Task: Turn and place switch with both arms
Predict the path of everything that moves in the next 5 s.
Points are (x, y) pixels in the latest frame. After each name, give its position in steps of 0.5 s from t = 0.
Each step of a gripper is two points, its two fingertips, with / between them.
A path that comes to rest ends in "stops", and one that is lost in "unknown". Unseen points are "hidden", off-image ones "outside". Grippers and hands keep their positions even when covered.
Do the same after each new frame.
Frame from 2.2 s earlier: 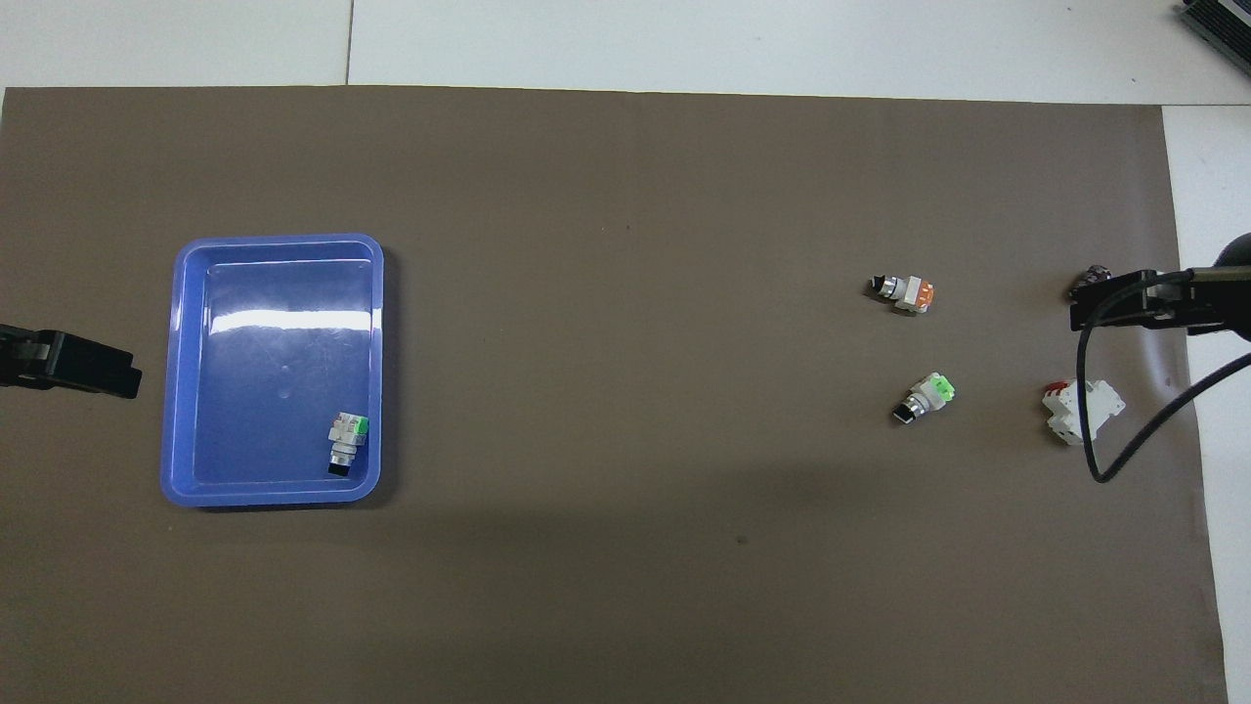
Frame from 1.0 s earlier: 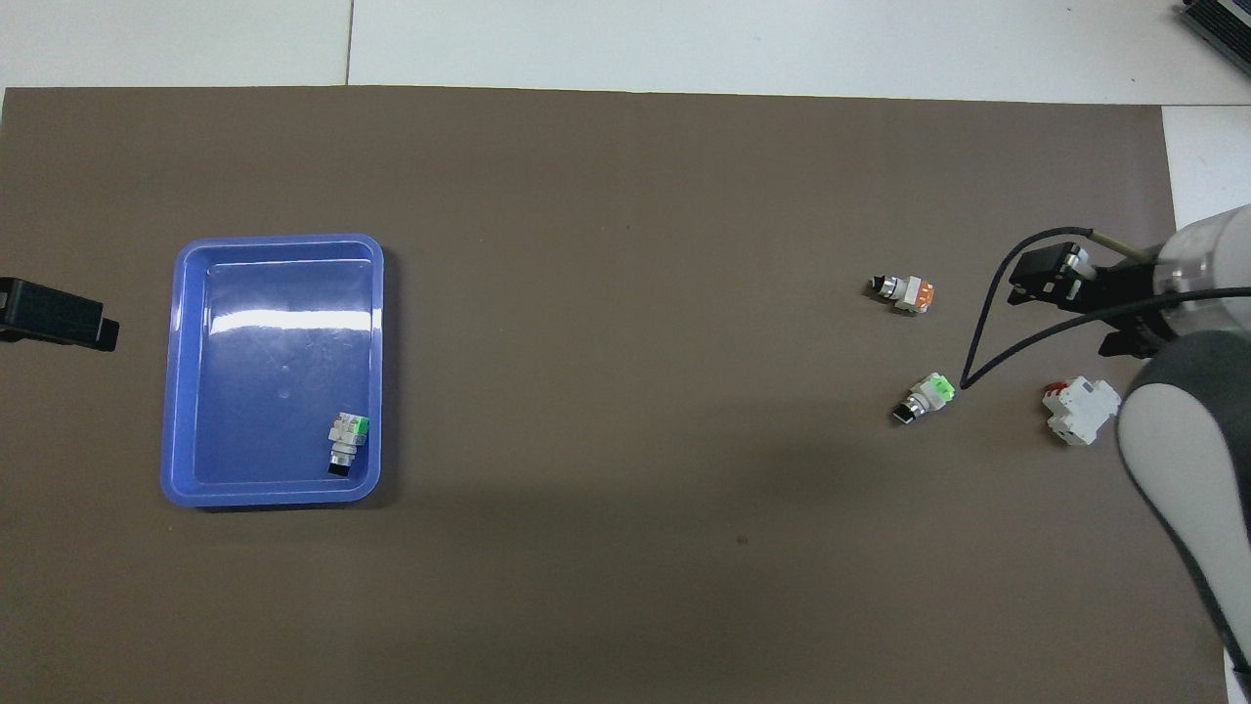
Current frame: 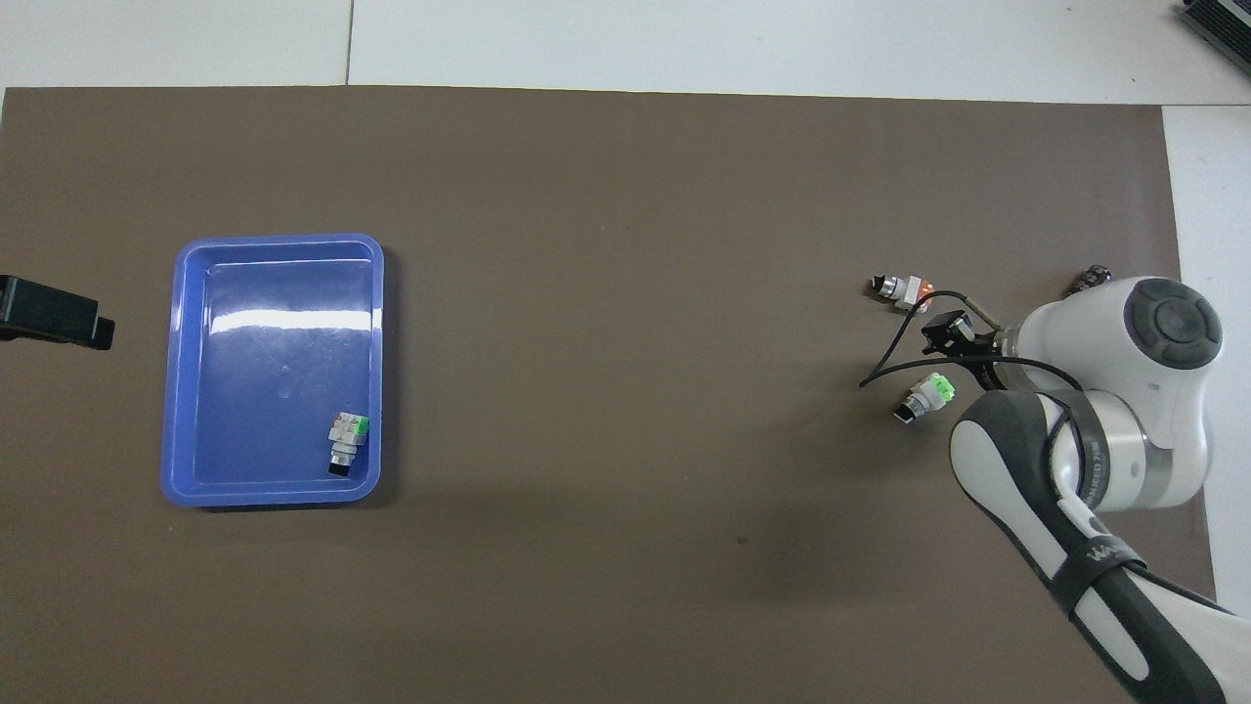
green and white rotary switch with black knob: (925, 397) (925, 397) (923, 398) (867, 369) (700, 305) (569, 318) (450, 338) stops
robot's left gripper: (97, 334)/outside (101, 334)/outside (100, 363)/outside (98, 367)/outside (112, 375)/outside (219, 350)/(121, 352) (296, 325)/(230, 360) (332, 322)/(312, 349) (378, 320)/(354, 356) (401, 315)/(377, 351) (414, 305)/(392, 339)
robot's right gripper: (989, 398)/(938, 344) (965, 406)/(923, 352) (943, 406)/(919, 375) (883, 380)/(870, 351) (695, 323)/(694, 285) (558, 346)/(558, 304) (442, 365)/(447, 320) stops

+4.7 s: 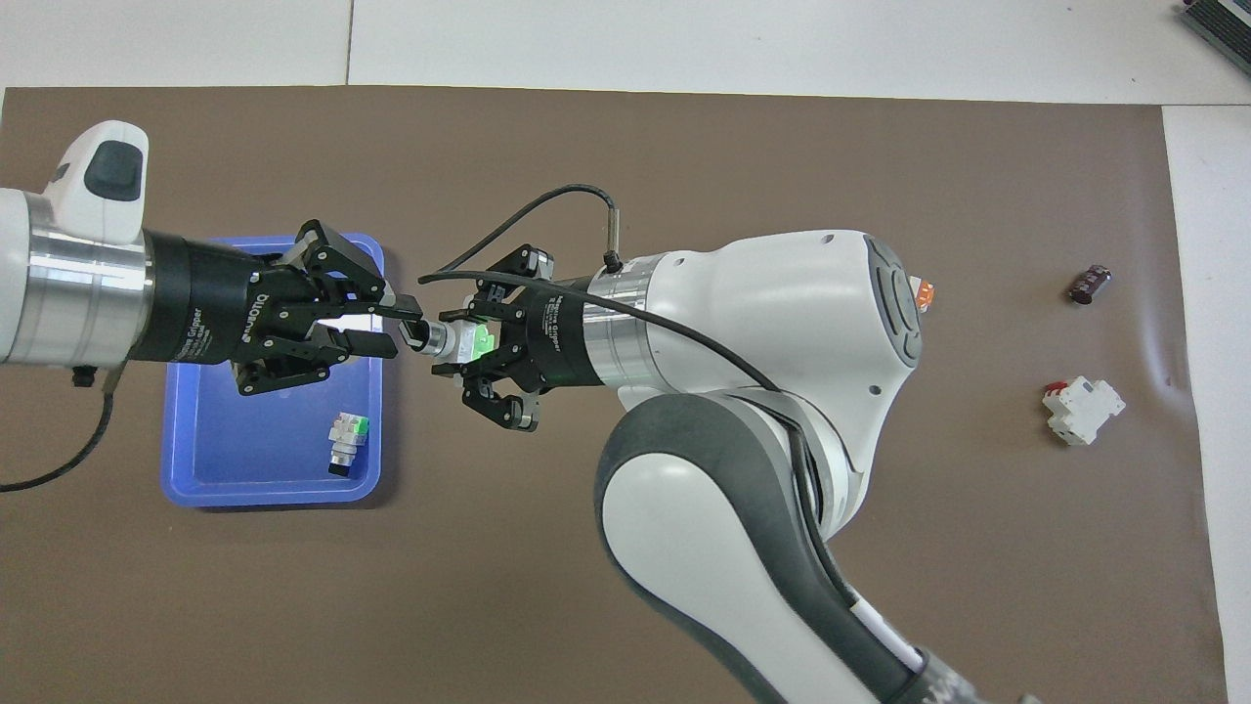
green and white rotary switch with black knob: (451, 340) (461, 331) (463, 330) (463, 330) (459, 333) (453, 335) (449, 338) (434, 344) (398, 352) (342, 367) (296, 388)
robot's left gripper: (412, 307)/(389, 342) (418, 311)/(400, 340) (436, 321)/(420, 345) (432, 328)/(425, 335) (424, 335)/(418, 336) (413, 342)/(408, 336) (407, 343)/(402, 335) (400, 348)/(395, 340) (364, 355)/(359, 347) (304, 373)/(299, 365) (262, 392)/(256, 386)
robot's right gripper: (442, 366)/(447, 321) (450, 357)/(456, 313) (453, 354)/(459, 310) (454, 354)/(460, 310) (451, 356)/(457, 312) (446, 360)/(451, 316) (441, 362)/(447, 317) (436, 366)/(441, 321) (488, 389)/(492, 282) (707, 395)/(668, 292) (869, 341)/(791, 279)

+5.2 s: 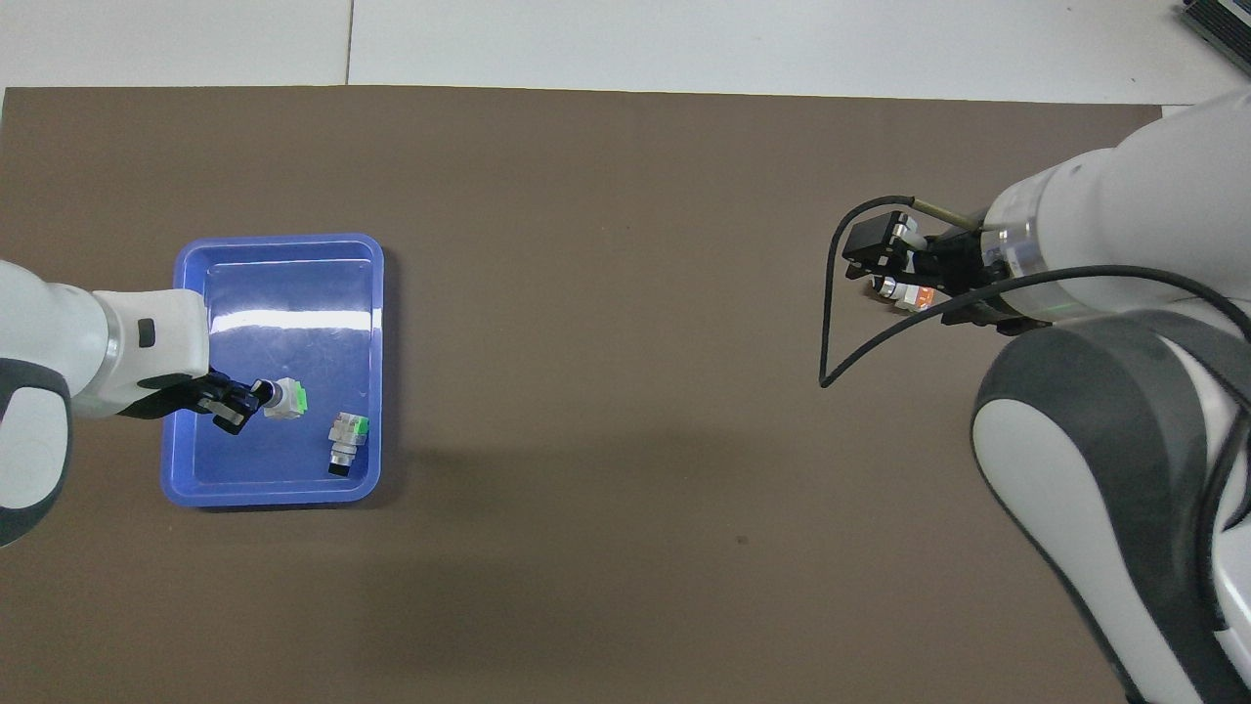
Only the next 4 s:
green and white rotary switch with black knob: (279, 397) (296, 402) (309, 407) stops
robot's left gripper: (254, 400)/(248, 396) (282, 408)/(276, 404) (291, 414)/(272, 401) (287, 396)/(225, 356) (231, 364)/(143, 344) (93, 327)/outside (43, 304)/outside (39, 309)/outside (51, 316)/outside
robot's right gripper: (944, 309)/(855, 265) (1086, 281)/(987, 259) (1201, 303)/(1088, 292) (1220, 337)/(1104, 326) (1214, 347)/(1097, 336) stops

